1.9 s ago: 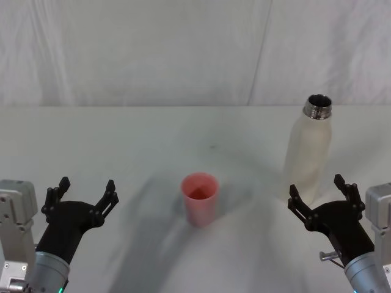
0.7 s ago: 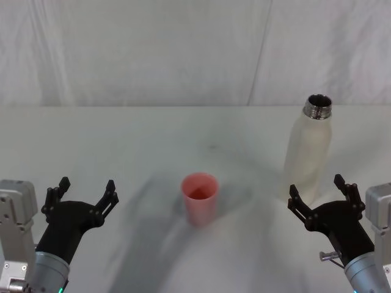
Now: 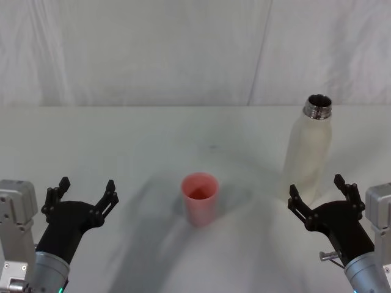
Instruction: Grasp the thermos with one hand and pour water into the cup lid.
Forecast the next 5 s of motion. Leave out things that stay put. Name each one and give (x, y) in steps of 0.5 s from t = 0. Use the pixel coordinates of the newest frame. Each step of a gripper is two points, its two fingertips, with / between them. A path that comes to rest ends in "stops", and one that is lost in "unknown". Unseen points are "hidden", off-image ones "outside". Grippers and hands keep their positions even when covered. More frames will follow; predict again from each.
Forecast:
white thermos bottle: (308, 153) (308, 153) (308, 153) (308, 153) (308, 153) (308, 153) (307, 152) (305, 151) (306, 148) (308, 144) (310, 139)
robot's right gripper: (293, 186)/(335, 178) (302, 183)/(343, 178) (303, 172)/(342, 168) (298, 164)/(336, 161) (295, 158)/(332, 155) (290, 153)/(326, 149) (283, 153)/(319, 149) (282, 150)/(317, 145) (282, 149)/(317, 144) (284, 149)/(317, 144) (287, 143)/(323, 132)

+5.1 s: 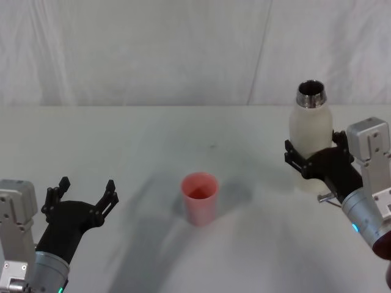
white thermos bottle: (311, 139) (304, 124) (293, 122) (273, 139) (268, 155) (269, 161) (272, 159) (274, 155) (272, 154) stops
robot's right gripper: (288, 141)/(324, 128) (288, 124)/(325, 102) (270, 131)/(299, 100) (257, 152)/(278, 119) (253, 167)/(269, 135) (257, 172)/(269, 140) (261, 170)/(271, 139) (262, 167)/(271, 135) (260, 166)/(268, 134) stops

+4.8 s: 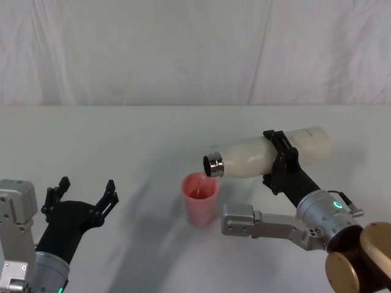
white thermos bottle: (270, 153) (271, 153) (271, 153) (270, 151) (270, 149) (271, 147) (274, 144) (283, 140) (295, 136) (309, 135) (324, 139)
robot's right gripper: (259, 166)/(266, 134) (260, 165)/(267, 134) (260, 165)/(267, 133) (258, 164)/(267, 131) (256, 160)/(269, 127) (257, 159)/(270, 127) (259, 158)/(273, 125) (266, 150)/(290, 119) (274, 143)/(306, 117) (283, 141)/(319, 121) (301, 143)/(338, 131)

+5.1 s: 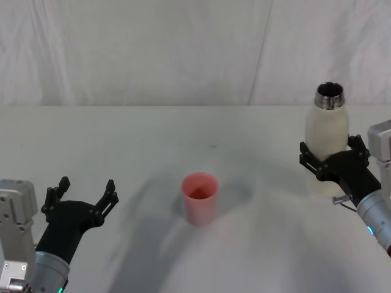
white thermos bottle: (327, 140) (332, 148) stops
robot's right gripper: (303, 144)/(339, 133) (309, 148)/(345, 142) (312, 148)/(348, 144) (310, 148)/(345, 144) stops

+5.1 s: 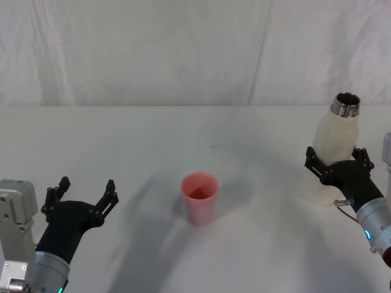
robot's right gripper: (309, 148)/(346, 144) (311, 149)/(348, 145) (311, 151)/(348, 147) (310, 154)/(347, 150) (311, 159)/(348, 154) (316, 163)/(354, 158) (324, 172)/(364, 166) (331, 180)/(373, 174) (320, 190)/(360, 183) (297, 198)/(335, 190) (283, 199)/(320, 191)

